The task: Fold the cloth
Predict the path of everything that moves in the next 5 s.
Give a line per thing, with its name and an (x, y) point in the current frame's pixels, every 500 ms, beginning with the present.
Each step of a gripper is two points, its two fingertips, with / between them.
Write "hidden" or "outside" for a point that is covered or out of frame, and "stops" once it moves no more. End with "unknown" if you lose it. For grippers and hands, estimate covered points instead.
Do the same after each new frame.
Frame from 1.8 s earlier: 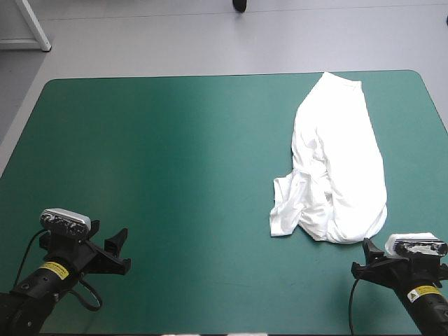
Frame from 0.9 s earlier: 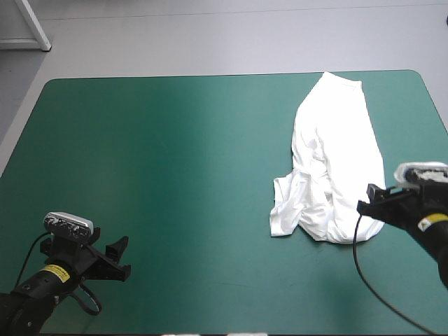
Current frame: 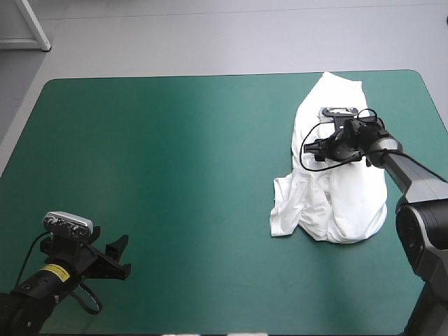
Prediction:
white t-shirt: (336, 169) (316, 167) (202, 215) (194, 220) (194, 220) (194, 220) (194, 220) (194, 220) (194, 220) (194, 220) (218, 177)
left gripper: (98, 227)/(127, 235) (97, 220)/(126, 228) (43, 191)/(79, 197) (38, 194)/(75, 198) (66, 175)/(97, 180) (92, 157)/(117, 160) (109, 150)/(127, 150) (118, 164)/(135, 166) (124, 163)/(132, 165) (128, 163)/(131, 164) (71, 90)/(75, 91)
right gripper: (322, 155)/(325, 151) (297, 149)/(299, 146) (164, 223)/(167, 220) (145, 235)/(150, 214) (214, 259)/(214, 238) (276, 284)/(270, 263) (297, 305)/(289, 282) (286, 304)/(278, 285) (269, 296)/(265, 283) (255, 286)/(254, 281) (315, 166)/(318, 163)

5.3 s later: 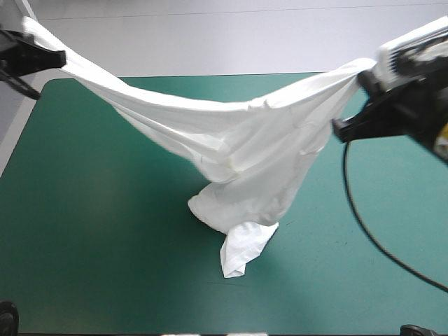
white t-shirt: (237, 144) (219, 109) (212, 139) (209, 185) (212, 194) (212, 198) (212, 199) (212, 199) (212, 199) (215, 197) (220, 193)
left gripper: (28, 35)/(32, 36) outside outside (45, 51)/(49, 53) (104, 77)/(108, 78) (110, 93)/(121, 94) (85, 83)/(107, 84) (80, 145)/(104, 145) (74, 178)/(99, 179) (69, 176)/(95, 178) (67, 171)/(93, 173)
right gripper: (361, 77)/(365, 75) outside outside (284, 33)/(288, 32) (281, 71)/(286, 70) (280, 78)/(292, 76) (301, 96)/(319, 90) (320, 181)/(341, 177) (317, 219)/(337, 217) (321, 209)/(335, 208) (336, 187)/(341, 186)

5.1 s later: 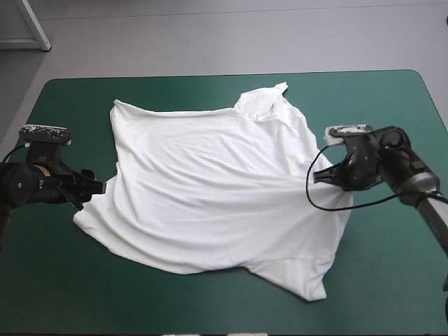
white t-shirt: (221, 192) (294, 182) (332, 177) (343, 176) stops
left gripper: (67, 170)/(93, 172) (74, 165)/(100, 167) (78, 166)/(104, 167) (82, 161)/(107, 163) (91, 147)/(116, 149) (132, 127)/(150, 122) (186, 119)/(198, 106) (207, 132)/(221, 123) (223, 138)/(229, 135) (226, 135)/(228, 135) (223, 132)/(226, 131)
right gripper: (338, 183)/(342, 183) (416, 148)/(419, 148) outside outside (386, 126)/(404, 123) (309, 185)/(316, 172) (282, 251)/(274, 228) (278, 278)/(268, 255) (275, 288)/(263, 265) (265, 284)/(252, 264) (251, 275)/(238, 259)

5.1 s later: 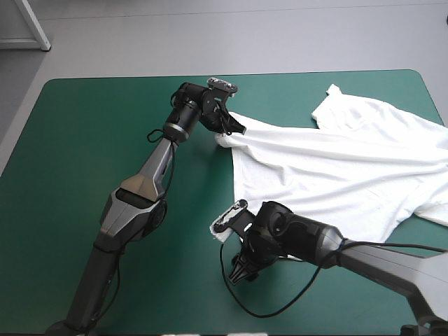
white t-shirt: (343, 176) (333, 170) (304, 139) (264, 93) (216, 104) (209, 145) (211, 169) (211, 180) (209, 190) stops
left gripper: (223, 132)/(225, 131) (210, 113)/(213, 113) (156, 70)/(160, 71) (75, 12)/(80, 13) (0, 0)/(0, 0) outside (96, 37)/(100, 38) (119, 62)/(129, 62) (118, 75)/(136, 74) (106, 117)/(126, 116) (95, 192)/(118, 193)
right gripper: (249, 274)/(237, 259) (252, 248)/(248, 241) (314, 165)/(315, 162) (414, 46)/(417, 44) outside outside (304, 24)/(308, 23) (289, 55)/(298, 54) (292, 83)/(308, 78) (312, 129)/(330, 122) (320, 188)/(341, 182)

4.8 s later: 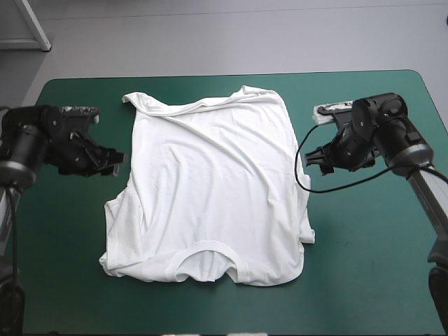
white t-shirt: (209, 190) (209, 190) (209, 190) (209, 190) (209, 189) (209, 170) (208, 126) (214, 128) (220, 129) (224, 149) (227, 165)
left gripper: (93, 169)/(116, 170) (97, 226)/(120, 228) (105, 260)/(128, 262) (119, 261)/(122, 262) (119, 257)/(123, 257) (113, 205)/(116, 206) (79, 89)/(83, 90) (60, 58)/(64, 59) (42, 26)/(46, 28) (97, 47)/(101, 48) (137, 86)/(144, 87)
right gripper: (325, 171)/(344, 165) (313, 214)/(335, 208) (319, 238)/(342, 233) (310, 238)/(334, 236) (286, 254)/(303, 250) (289, 201)/(292, 200) (298, 101)/(302, 99) (309, 62)/(313, 61) (320, 24)/(325, 22) (298, 46)/(302, 45) (286, 83)/(292, 82)

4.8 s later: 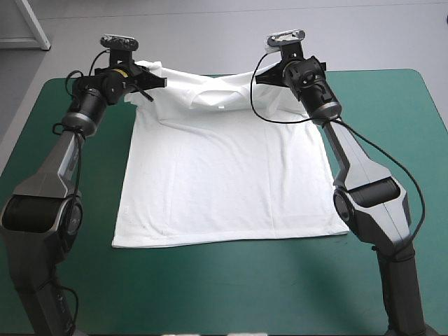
white t-shirt: (227, 164) (227, 166) (227, 168) (227, 169) (227, 169) (228, 169) (228, 169) (228, 163) (230, 124) (233, 99) (234, 112)
left gripper: (142, 69)/(146, 69) (130, 112)/(141, 114) (117, 156)/(136, 158) (111, 199)/(135, 201) (111, 236)/(136, 237) (129, 237)/(135, 237) (132, 237)/(135, 237) (131, 220)/(135, 221) (111, 119)/(115, 120) (52, 27)/(57, 28) (67, 15)/(72, 16)
right gripper: (279, 69)/(282, 68) (296, 104)/(307, 102) (313, 140)/(331, 136) (327, 186)/(350, 182) (336, 232)/(361, 228) (335, 230)/(360, 228) (330, 228)/(350, 226) (332, 210)/(336, 209) (349, 113)/(353, 112) (394, 22)/(399, 21) outside

